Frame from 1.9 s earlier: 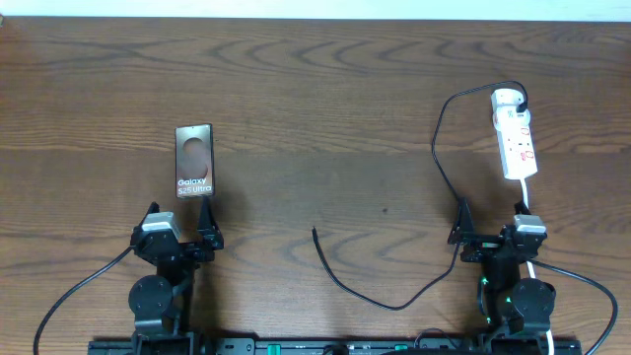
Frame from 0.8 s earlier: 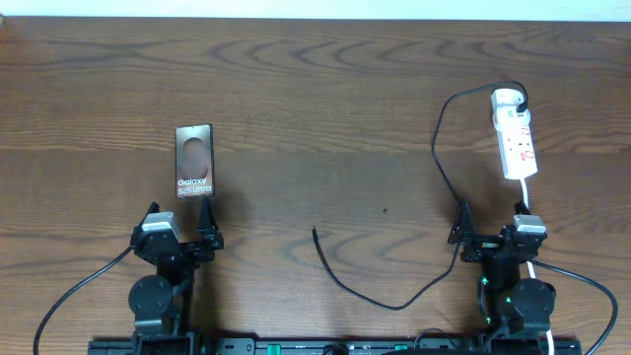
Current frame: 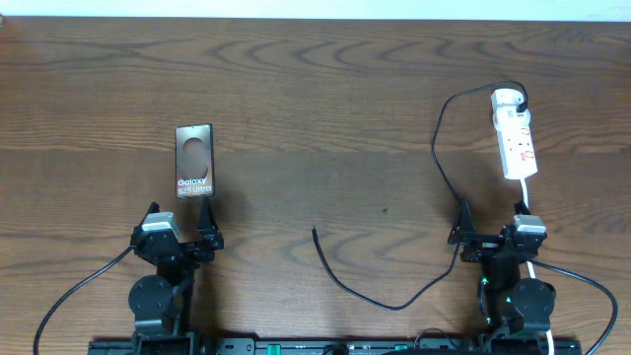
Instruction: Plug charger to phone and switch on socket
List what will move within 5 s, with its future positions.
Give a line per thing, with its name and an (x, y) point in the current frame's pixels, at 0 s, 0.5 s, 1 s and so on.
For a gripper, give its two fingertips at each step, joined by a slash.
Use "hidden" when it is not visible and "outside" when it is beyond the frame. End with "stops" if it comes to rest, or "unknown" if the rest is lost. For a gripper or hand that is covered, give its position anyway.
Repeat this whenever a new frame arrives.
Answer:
robot's left gripper: (161, 204)/(206, 199) (161, 204)/(206, 199) (161, 203)/(206, 199) (142, 153)/(194, 151) (160, 114)/(206, 113) (172, 139)/(219, 138) (177, 162)/(221, 162) (163, 164)/(205, 159) stops

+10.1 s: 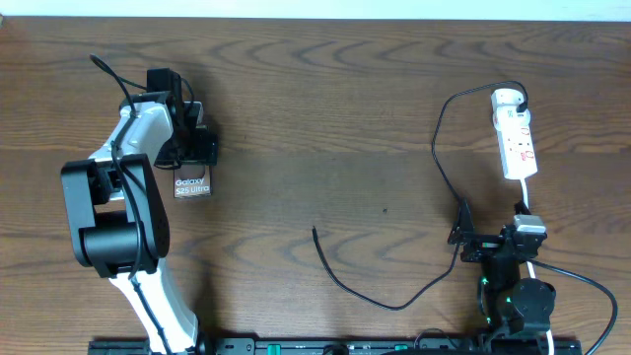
Galaxy smartphone: (192, 162) (192, 161) (191, 161) (191, 161) (192, 153) (193, 123) (214, 114) (224, 110) (225, 110) (209, 123) (207, 132)
robot's left gripper: (176, 159)/(211, 160) (178, 159)/(210, 160) (179, 159)/(209, 160) (179, 159)/(209, 160) (178, 151)/(209, 152) (179, 127)/(211, 115) (218, 123)/(223, 91) (225, 121)/(222, 85) (227, 122)/(222, 83) (202, 134)/(211, 101) (204, 146)/(214, 114)

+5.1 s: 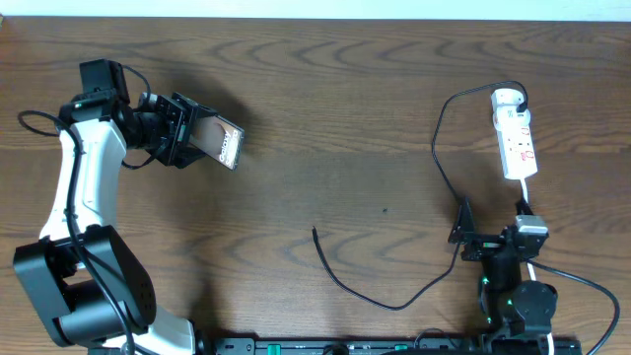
Galaxy smartphone: (208, 133) (207, 130) (207, 130) (214, 137) (222, 139) (238, 147) (252, 150) (252, 151) (257, 152) stops
robot's left gripper: (204, 146)/(214, 114) (203, 142)/(213, 110) (203, 142)/(213, 111) (207, 149)/(218, 117) (215, 153)/(225, 120) (231, 160)/(240, 127) (245, 164)/(255, 131) (240, 164)/(249, 131) (250, 164)/(260, 131) stops
robot's right gripper: (464, 197)/(517, 200) (445, 157)/(495, 147) (365, 97)/(371, 91) (287, 133)/(294, 140) (276, 138)/(284, 142) (266, 152)/(273, 148) (262, 154)/(268, 153) (263, 152)/(270, 153) stops

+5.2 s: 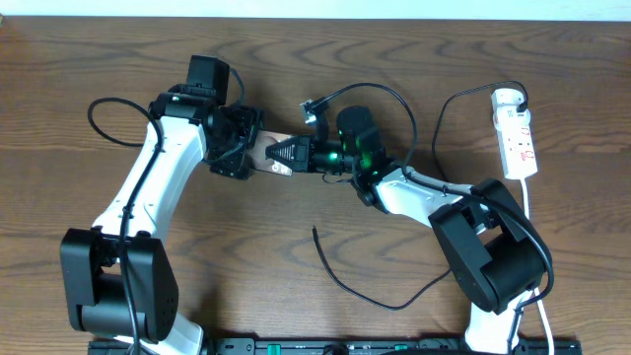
Galaxy smartphone: (260, 151) (269, 137) (319, 89) (333, 62) (307, 68) (273, 91) (270, 91) (270, 91) (208, 84) (160, 95) (154, 102)
robot's left gripper: (250, 168)/(262, 127) (255, 148)/(275, 109) (255, 118)/(275, 84) (262, 71)/(273, 42) (256, 77)/(256, 51) (255, 75)/(254, 49) (252, 65)/(252, 63) (251, 64)/(251, 63) (193, 60)/(193, 59) (125, 75)/(124, 74) (132, 79)/(131, 78)
robot's right gripper: (268, 151)/(268, 151) (279, 140)/(279, 140) (329, 96)/(329, 96) (355, 55)/(354, 55) (314, 77)/(314, 77) (283, 100)/(283, 100) (282, 98)/(282, 99) (281, 95)/(281, 104) (289, 95)/(296, 112) (308, 132)/(347, 143) (297, 228)/(343, 217)

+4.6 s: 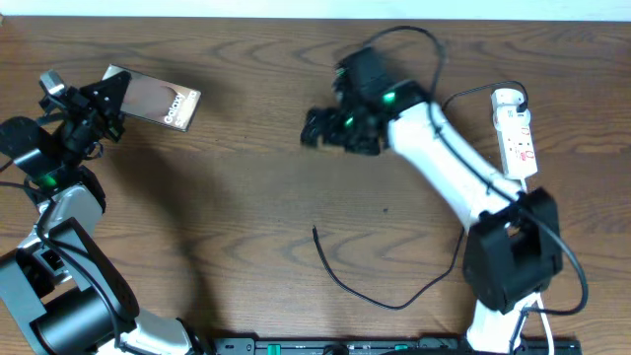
Galaxy smartphone: (151, 98) (155, 103) (156, 104) (157, 105) (157, 105) (157, 105) (157, 105) (157, 105) (158, 106) (166, 111) (174, 115)
black charger cable: (463, 212) (463, 212) (463, 212) (463, 212) (463, 212) (463, 212) (463, 212) (462, 210) (432, 202) (427, 198) (423, 195)
robot's left gripper: (128, 76)/(127, 75) (132, 79)/(132, 78) (134, 80)/(133, 79) (134, 80)/(133, 79) (134, 80)/(133, 79) (134, 80)/(133, 79) (134, 80)/(133, 79) (134, 80)/(133, 79) (136, 81)/(135, 80) (149, 84)/(148, 84) (166, 85)/(166, 85)
robot's right gripper: (301, 147)/(345, 151) (300, 235)/(345, 224) (310, 239)/(346, 231) (313, 246)/(341, 239) (313, 246)/(338, 240) (313, 244)/(335, 239) (322, 243)/(327, 242) (310, 237)/(310, 237) (256, 214)/(256, 214) (265, 167)/(265, 167) (256, 179)/(256, 179)

